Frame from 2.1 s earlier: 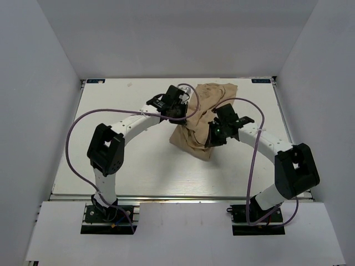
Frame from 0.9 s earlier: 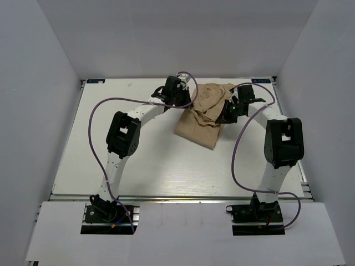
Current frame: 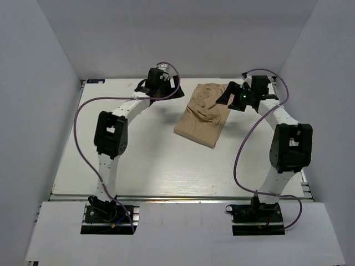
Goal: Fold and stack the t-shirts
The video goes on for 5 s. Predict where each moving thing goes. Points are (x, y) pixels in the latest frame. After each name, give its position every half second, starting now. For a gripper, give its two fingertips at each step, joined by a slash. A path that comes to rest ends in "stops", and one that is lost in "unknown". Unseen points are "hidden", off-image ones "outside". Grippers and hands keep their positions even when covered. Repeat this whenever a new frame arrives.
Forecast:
tan t-shirt: (206, 114) (206, 114) (206, 114) (206, 114) (206, 114) (206, 114) (207, 115) (203, 127) (203, 125) (204, 120) (206, 113)
robot's left gripper: (170, 97)/(184, 94) (148, 118)/(164, 117) (147, 122)/(163, 120) (151, 123)/(167, 122) (166, 125)/(179, 126) (175, 130)/(183, 132) (181, 135)/(181, 135) (177, 149)/(177, 149) (182, 123)/(182, 123) (189, 100)/(189, 100) (189, 92)/(189, 92)
robot's right gripper: (216, 102)/(227, 107) (191, 129)/(202, 129) (192, 108)/(205, 109) (203, 103)/(215, 107) (208, 131)/(221, 133) (207, 145)/(216, 150) (212, 148)/(212, 148) (218, 158)/(218, 158) (222, 138)/(222, 138) (228, 120)/(228, 120) (230, 102)/(230, 102)

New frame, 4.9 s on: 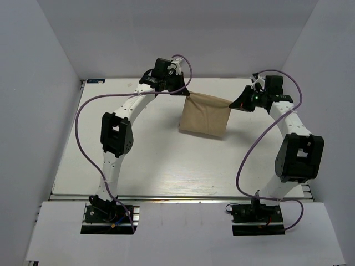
tan t-shirt: (205, 114) (207, 110) (206, 110) (206, 110) (204, 111) (194, 127) (189, 137) (189, 137) (190, 137) (178, 130) (146, 112)
robot's left gripper: (188, 94)/(188, 94) (190, 90)/(190, 90) (183, 84)/(195, 83) (189, 83)/(201, 84) (193, 112)/(204, 115) (184, 129)/(195, 133) (172, 123)/(186, 126) (162, 136)/(178, 135) (169, 143)/(175, 142) (161, 128)/(161, 128) (127, 106)/(128, 106)
robot's right gripper: (230, 106)/(230, 106) (230, 95)/(230, 95) (226, 86)/(234, 92) (223, 89)/(231, 94) (213, 109)/(220, 115) (207, 131)/(214, 137) (204, 128)/(214, 129) (210, 124)/(222, 126) stops

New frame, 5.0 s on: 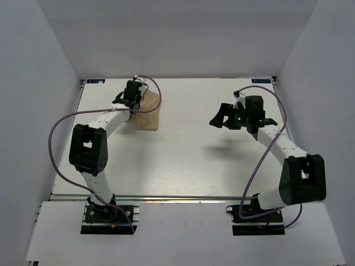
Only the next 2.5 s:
tan t-shirt: (144, 111) (122, 96) (110, 92) (100, 94) stops
robot's left gripper: (127, 105)/(127, 106) (103, 91)/(103, 91) (90, 89)/(91, 89) (77, 86)/(93, 88) (110, 95)/(126, 94) (153, 128)/(170, 131)
robot's right gripper: (210, 122)/(223, 124) (209, 121)/(221, 123) (209, 119)/(221, 122) (207, 121)/(219, 124) (211, 118)/(224, 120) (215, 129)/(228, 131)

